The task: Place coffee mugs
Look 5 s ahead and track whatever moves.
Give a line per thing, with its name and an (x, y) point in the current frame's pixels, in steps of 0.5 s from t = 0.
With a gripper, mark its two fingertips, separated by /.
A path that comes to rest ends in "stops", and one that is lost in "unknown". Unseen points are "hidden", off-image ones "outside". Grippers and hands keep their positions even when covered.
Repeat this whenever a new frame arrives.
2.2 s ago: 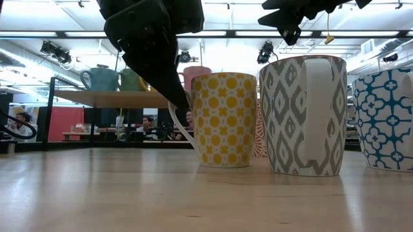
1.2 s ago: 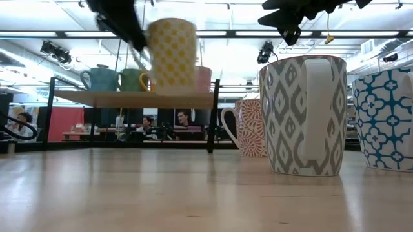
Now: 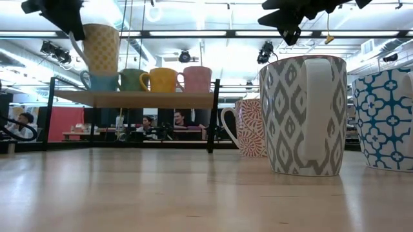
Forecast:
yellow patterned mug: (99, 50) (96, 58) (92, 66) (91, 67) (93, 70) (92, 71) stops
robot's left gripper: (81, 40)/(84, 39) (74, 50)/(77, 51) (76, 54)/(79, 54) (77, 56)/(80, 56) (79, 59)/(83, 59) (78, 59)/(82, 59) (75, 59)/(84, 60) (74, 57)/(83, 58) (83, 41)/(92, 37) outside (154, 12)/(155, 3)
robot's right gripper: (264, 8)/(261, 22) (264, 8)/(261, 23) (264, 9)/(260, 22) (264, 9)/(260, 22) (264, 9)/(260, 22) (264, 9)/(260, 22) (264, 9)/(260, 22) (264, 9)/(260, 22) (260, 16)/(259, 29) (257, 52)/(261, 61) (263, 86)/(268, 93)

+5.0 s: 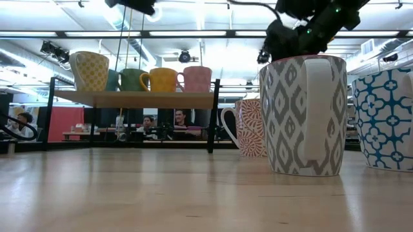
red patterned mug: (254, 128) (257, 128) (261, 128) (256, 119) (252, 111) (248, 103) (242, 91) (237, 79) (236, 79) stops
robot's left gripper: (154, 12)/(155, 3) (163, 20)/(165, 12) (165, 18)/(167, 9) (165, 18)/(167, 9) (165, 18)/(167, 9) (167, 18)/(169, 9) (196, 22)/(201, 16) (222, 44)/(228, 41) (225, 50)/(229, 47) stops
robot's right gripper: (263, 86)/(268, 93) (260, 97)/(265, 102) (264, 98)/(270, 101) (271, 116)/(276, 118) (271, 121)/(274, 122) (256, 107)/(257, 108) (241, 89)/(242, 91) (242, 88)/(243, 90) (242, 88)/(243, 90) (242, 88)/(243, 91) (240, 85)/(243, 92)

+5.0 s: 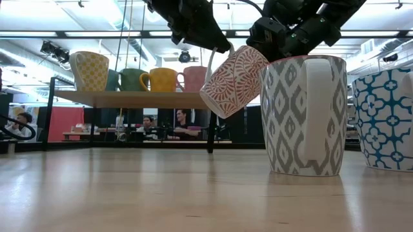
red patterned mug: (234, 81) (211, 65) (189, 49) (166, 34) (154, 42) (147, 54) (151, 61) (156, 66) (161, 69) (173, 69) (189, 69)
robot's left gripper: (225, 50)/(228, 48) (224, 47)/(227, 45) (202, 18)/(206, 15) (154, 4)/(158, 3) (139, 14)/(144, 14) (137, 29)/(141, 29) (142, 41)/(147, 42) (142, 49)/(146, 50) (140, 60)/(144, 60) (145, 61)/(149, 61) (167, 62)/(170, 62)
robot's right gripper: (240, 85)/(243, 92) (242, 77)/(244, 91) (246, 44)/(247, 59) (249, 32)/(250, 47) stops

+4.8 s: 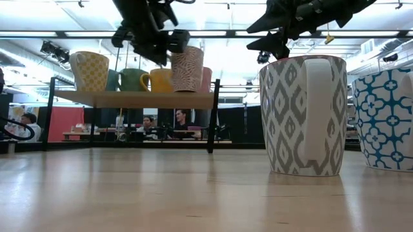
red patterned mug: (186, 69) (193, 69) (194, 71) (196, 71) stops
robot's left gripper: (161, 64)/(164, 64) (170, 67)/(173, 67) (173, 70)/(176, 70) (174, 70)/(177, 70) (174, 70)/(177, 70) (174, 70)/(177, 70) (175, 71)/(178, 71) (175, 71)/(178, 71) (173, 71)/(181, 71) (169, 66)/(179, 65) (163, 47)/(169, 44)
robot's right gripper: (249, 31)/(249, 47) (249, 31)/(249, 47) (249, 31)/(249, 47) (248, 33)/(249, 47) (230, 31)/(231, 43) (209, 44)/(210, 55) (207, 52)/(210, 61) (209, 56)/(213, 64) (209, 54)/(212, 64) (210, 48)/(212, 58) (231, 13)/(228, 30)

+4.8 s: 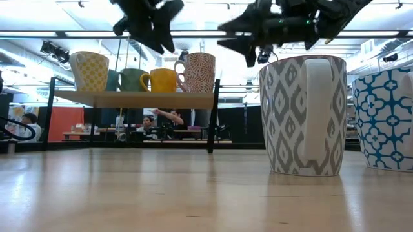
gray diamond patterned mug: (303, 115) (303, 115) (303, 115) (303, 115) (305, 114) (273, 99) (248, 88) (234, 81) (221, 74) (213, 70) (212, 71)
robot's left gripper: (164, 53)/(173, 52) (155, 32)/(157, 25) (155, 9)/outside (156, 8)/outside (157, 7)/outside (160, 4)/outside (163, 3)/outside (195, 5)/outside (202, 26)/(210, 23) (206, 35)/(212, 33) (207, 34)/(211, 33)
robot's right gripper: (219, 31)/(219, 44) outside/(243, 17) (286, 36)/(277, 58) (291, 61)/(283, 79) (291, 92)/(283, 106) (280, 100)/(279, 106) (239, 86)/(240, 90) (227, 82)/(228, 85) (225, 80)/(227, 83) stops

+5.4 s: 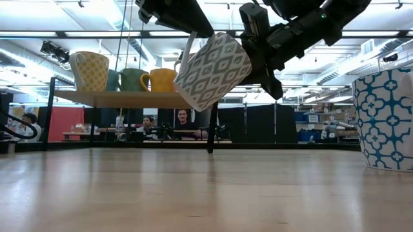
gray diamond patterned mug: (212, 71) (211, 71) (208, 62) (192, 41) (166, 20) (140, 38) (132, 52) (126, 68) (125, 71) stops
robot's left gripper: (208, 34)/(211, 33) (207, 34)/(210, 34) (203, 25)/(206, 24) (188, 3)/(192, 1) outside (134, 10)/(138, 10) (131, 27)/(135, 27) (123, 47)/(127, 47) (120, 55)/(124, 55) (118, 59)/(122, 60) (117, 60)/(125, 60)
robot's right gripper: (224, 78)/(227, 83) (223, 71)/(228, 85) (224, 66)/(228, 80) (238, 30)/(239, 45) (247, 10)/(247, 26) stops

